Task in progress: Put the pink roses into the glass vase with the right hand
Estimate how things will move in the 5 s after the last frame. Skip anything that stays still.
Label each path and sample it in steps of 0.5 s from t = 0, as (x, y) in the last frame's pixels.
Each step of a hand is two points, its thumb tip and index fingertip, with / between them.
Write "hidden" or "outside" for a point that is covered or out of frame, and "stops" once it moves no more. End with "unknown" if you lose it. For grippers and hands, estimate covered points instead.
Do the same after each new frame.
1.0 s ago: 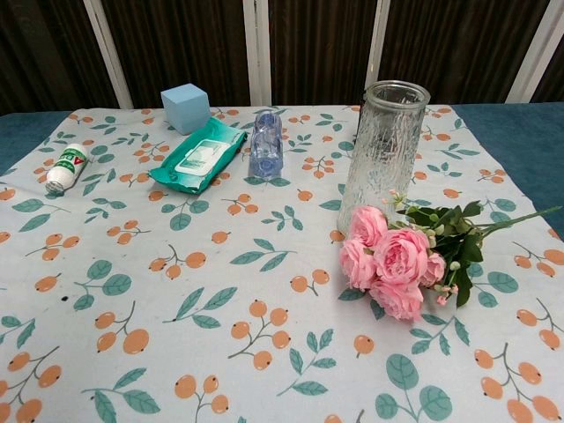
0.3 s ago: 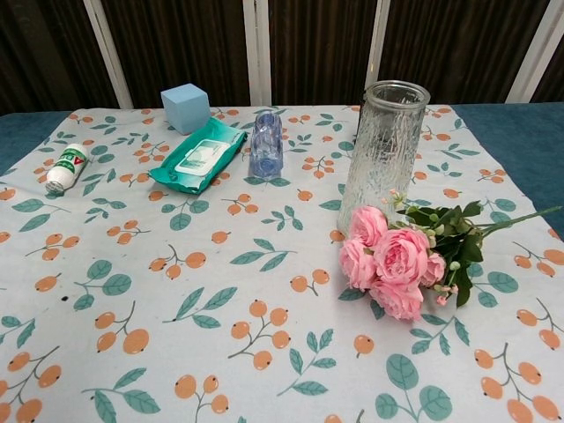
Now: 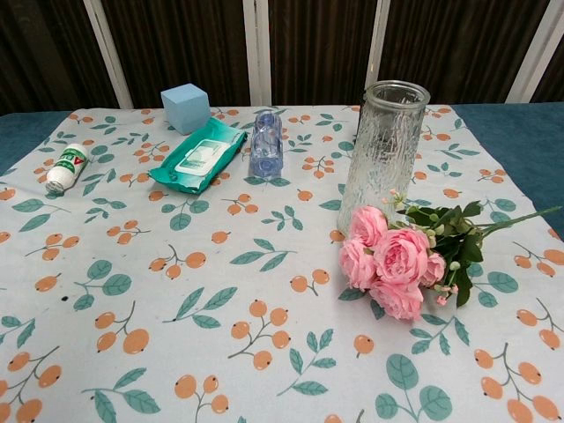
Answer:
pink rose bouquet: (421, 254) (421, 254) (421, 254) (421, 254) (425, 269) (465, 242) (533, 53) hidden (498, 2) (446, 2) (416, 2)
right robot hand: outside (562, 216)/(559, 135) (509, 260)/(456, 168) (467, 283)/(419, 196) (454, 287)/(424, 236) (483, 258)/(468, 218) outside outside outside outside outside

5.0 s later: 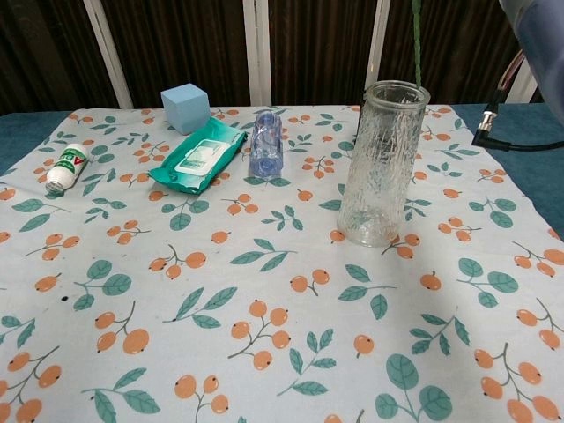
pink rose bouquet: (416, 2) (404, 2) (412, 2) (429, 2) (437, 9) (434, 32) (420, 50) (418, 55) (453, 46) (465, 53) (412, 55)
textured glass vase: (382, 165) (382, 165) (382, 165) (382, 165) (382, 165) (381, 165) (380, 164) (380, 163) (392, 162) (394, 163) (379, 165)
right robot hand: outside outside outside outside outside (444, 26)/(443, 7) (412, 48)/(419, 22) (398, 66)/(411, 33) (417, 98)/(436, 42) (466, 100)/(467, 46) (449, 98)/(457, 39)

